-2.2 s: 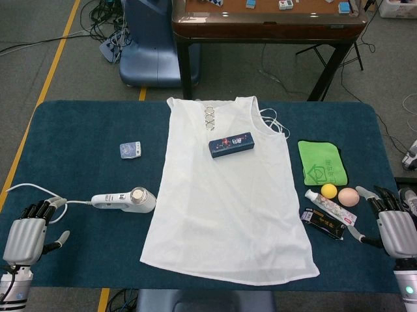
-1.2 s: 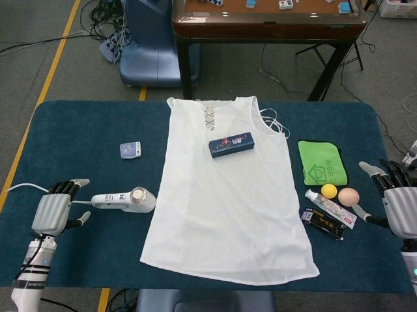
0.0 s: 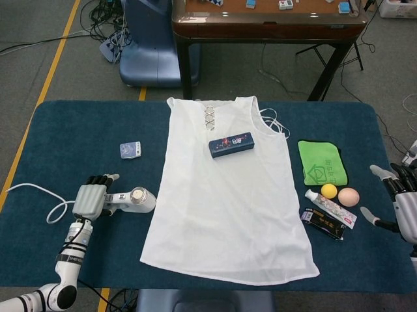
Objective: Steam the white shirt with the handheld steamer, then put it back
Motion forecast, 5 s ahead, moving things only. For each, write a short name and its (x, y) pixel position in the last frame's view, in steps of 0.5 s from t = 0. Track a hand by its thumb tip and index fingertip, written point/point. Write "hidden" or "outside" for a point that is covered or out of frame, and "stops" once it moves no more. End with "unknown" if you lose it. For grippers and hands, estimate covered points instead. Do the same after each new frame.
white handheld steamer: (126, 201) (126, 199) (129, 196) (130, 197) (130, 196) (129, 192) (128, 187) (152, 188) (175, 191) (182, 196) (184, 200)
left robot hand: (117, 207)/(119, 176) (121, 202)/(119, 175) (125, 197)/(127, 179) (127, 198)/(127, 187) (127, 197)/(126, 187) (125, 193)/(122, 184) (120, 188)/(117, 179) (144, 189)/(143, 178) (167, 191)/(167, 179) (175, 196)/(176, 184) (177, 199)/(178, 187)
right robot hand: (362, 208)/(371, 166) (364, 208)/(374, 166) (365, 209)/(377, 168) (366, 210)/(377, 169) (365, 211)/(376, 169) (357, 212)/(365, 172) (339, 217)/(341, 179) (298, 222)/(281, 200) (275, 239)/(255, 222) (274, 241)/(256, 225) (273, 242)/(255, 226)

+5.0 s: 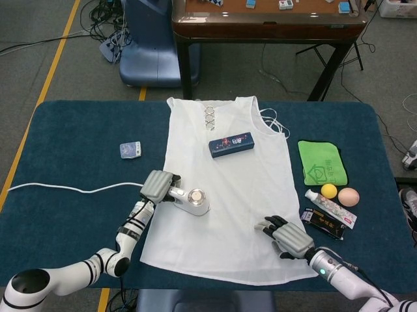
white handheld steamer: (184, 200) (188, 207) (182, 194) (178, 185) (186, 190) (197, 198) (189, 192) (174, 186) (161, 186) (167, 194) (184, 205)
left robot hand: (177, 199)/(178, 187) (181, 207)/(182, 194) (176, 194)/(176, 182) (171, 185)/(172, 173) (178, 190)/(180, 178) (189, 198)/(192, 186) (183, 192)/(184, 180) (167, 187)/(168, 175) (154, 187)/(155, 175) (161, 194)/(162, 182) (177, 205)/(179, 193)

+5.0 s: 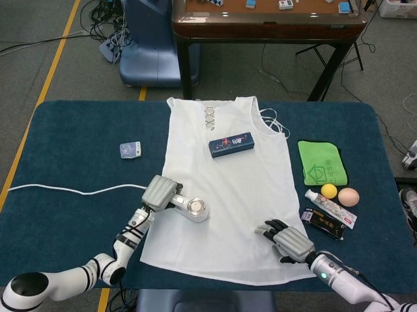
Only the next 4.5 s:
white handheld steamer: (184, 205) (176, 204) (163, 202) (148, 199) (131, 195) (120, 191) (118, 192) (120, 195) stops
left robot hand: (177, 205)/(179, 193) (169, 204)/(172, 192) (156, 202)/(159, 190) (141, 199)/(143, 187) (125, 195)/(124, 184) (113, 194)/(112, 181) (112, 195)/(114, 170) (114, 201)/(116, 163) (100, 204)/(96, 163) (81, 204)/(69, 163)
right robot hand: (274, 246)/(255, 230) (272, 246)/(254, 230) (271, 246)/(253, 230) (271, 246)/(252, 230) (272, 242)/(255, 216) (284, 227)/(273, 190) (293, 220)/(285, 180) (297, 218)/(290, 177) (312, 216)/(309, 174) (328, 214)/(330, 172)

